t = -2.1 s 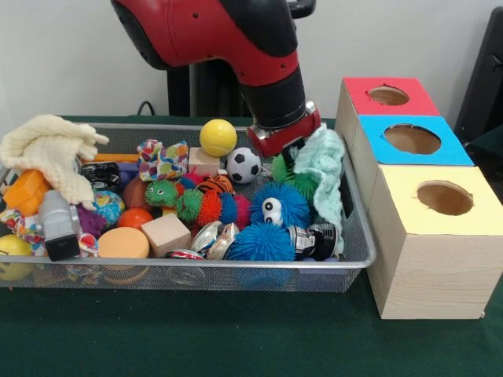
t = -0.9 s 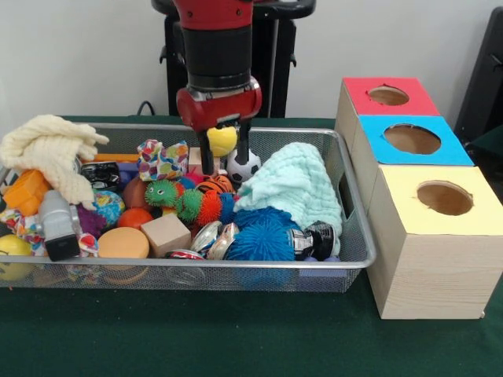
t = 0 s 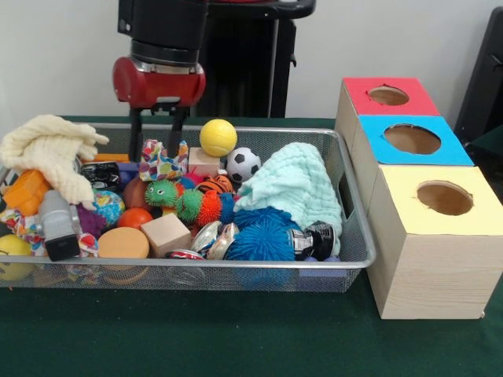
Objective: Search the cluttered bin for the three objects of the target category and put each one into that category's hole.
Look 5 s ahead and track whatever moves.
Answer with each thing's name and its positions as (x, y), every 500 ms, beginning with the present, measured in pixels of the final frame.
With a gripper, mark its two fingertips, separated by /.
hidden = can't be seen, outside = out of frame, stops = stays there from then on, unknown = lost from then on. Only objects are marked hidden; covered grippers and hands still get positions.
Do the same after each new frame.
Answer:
cream cloth: (53, 155) (53, 155) (53, 155) (53, 155) (53, 155) (53, 155) (55, 156) (66, 160) (70, 168) (75, 173) (83, 173)
orange toy brick: (27, 192) (27, 192) (27, 192) (27, 192) (27, 192) (27, 192) (33, 190) (58, 183) (72, 191) (73, 207) (79, 216)
silver toy robot: (58, 225) (58, 225) (58, 225) (58, 225) (58, 225) (58, 225) (61, 223) (88, 220) (141, 227) (126, 225) (126, 225)
purple rubber monster: (80, 222) (80, 222) (80, 222) (80, 222) (80, 222) (80, 222) (80, 222) (80, 222) (78, 223) (75, 229) (75, 236)
gripper: (156, 160)/(131, 163) (112, 172)/(88, 173) (88, 172)/(65, 173) (67, 178)/(44, 178) (15, 180)/outside outside (30, 182)/outside (69, 179)/(38, 183) (79, 192)/(48, 197) (91, 218)/(60, 223) (90, 229)/(65, 235)

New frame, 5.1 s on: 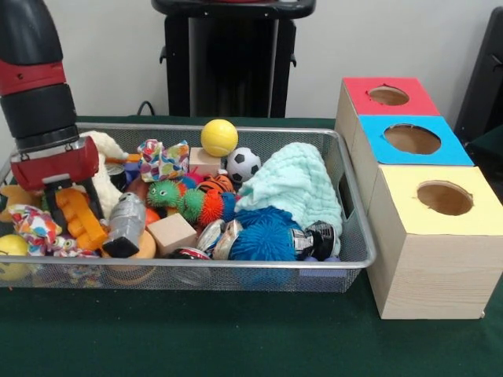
mint green cloth: (295, 191) (295, 191) (298, 190) (304, 188) stops
cream cloth: (84, 173) (108, 173) (138, 169) (163, 164) (187, 160) (189, 160) (189, 158) stops
orange toy brick: (80, 218) (128, 214) (184, 200) (228, 187) (269, 175) (270, 173) (260, 171) (254, 170) stops
silver toy robot: (126, 225) (171, 221) (220, 211) (243, 205) (259, 202) (258, 200) (249, 196) (244, 194) stops
purple rubber monster: (75, 237) (84, 230) (87, 224) stops
gripper: (91, 229)/(65, 235) (127, 223)/(106, 230) (196, 207)/(177, 216) (239, 190)/(219, 200) (280, 178)/(262, 188) (278, 176)/(255, 188) (268, 173)/(242, 185) (252, 151)/(225, 161) (235, 122)/(207, 132) (191, 132)/(160, 139) (125, 159)/(92, 163)

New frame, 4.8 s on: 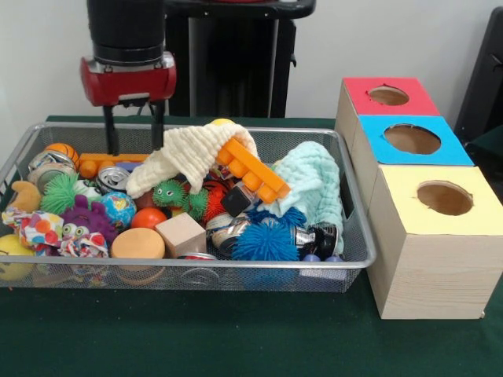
crumpled polka-dot wrapper: (35, 229) (35, 229) (35, 229) (35, 229) (35, 229) (30, 229) (28, 231) (23, 236) (20, 236) (63, 229) (113, 214)
gripper: (159, 145)/(128, 151) (104, 162)/(71, 165) (59, 170)/(24, 171) (41, 187)/(7, 188) (53, 206)/(21, 209) (46, 227)/(14, 231) (32, 243)/outside (26, 248)/(1, 251) (17, 248)/(16, 248) (62, 240)/(61, 240) (108, 226)/(108, 226)

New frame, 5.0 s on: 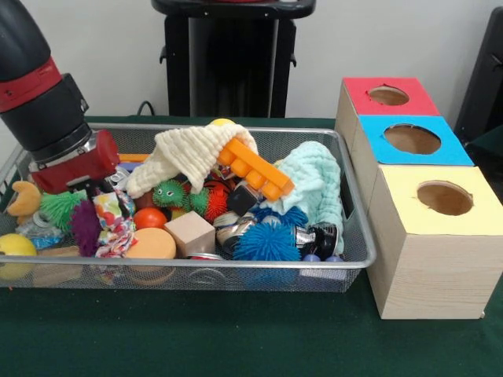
crumpled polka-dot wrapper: (113, 214) (159, 207) (170, 201) (151, 208) (138, 213) stops
purple rubber monster: (91, 228) (68, 229) (74, 228) stops
gripper: (113, 224)/(113, 224) (169, 210)/(156, 215) (190, 205)/(164, 215) (161, 178)/(131, 187) (141, 116)/(108, 123) (71, 145)/(34, 146) (39, 178)/(4, 179) (47, 186)/(14, 187) (52, 192)/(19, 194) (50, 201)/(19, 203) (36, 208)/(5, 210)

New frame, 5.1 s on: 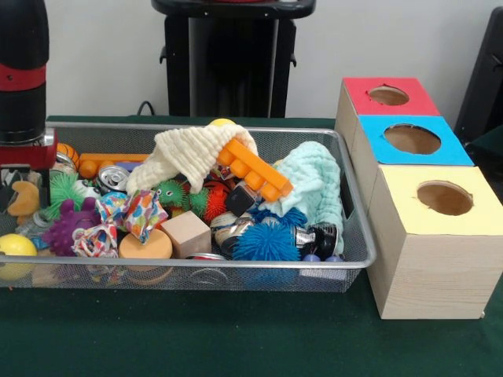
gripper: (36, 208)/(4, 210) (33, 210)/(1, 211) (34, 210)/(2, 212) (33, 212)/(1, 214) (30, 216)/outside (28, 222)/outside (37, 224)/(4, 227) (50, 228)/(17, 230) (53, 227)/(20, 230) (50, 222)/(17, 224) (46, 216)/(13, 219)

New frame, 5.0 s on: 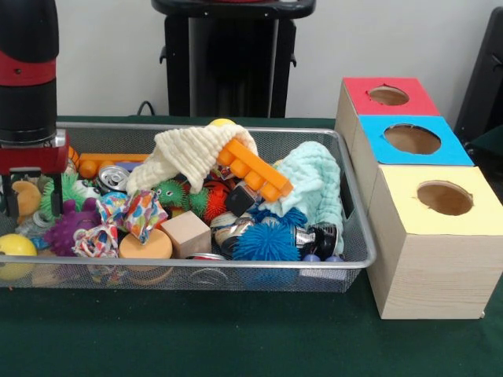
gripper: (47, 217)/(14, 219) (47, 216)/(14, 219) (46, 215)/(13, 218) (45, 215)/(13, 218) (41, 216)/(8, 219) (34, 219)/(1, 221) (41, 223)/(9, 227) (40, 222)/(9, 225) (40, 223)/(8, 226) (37, 224)/(6, 227) (34, 230)/(3, 233)

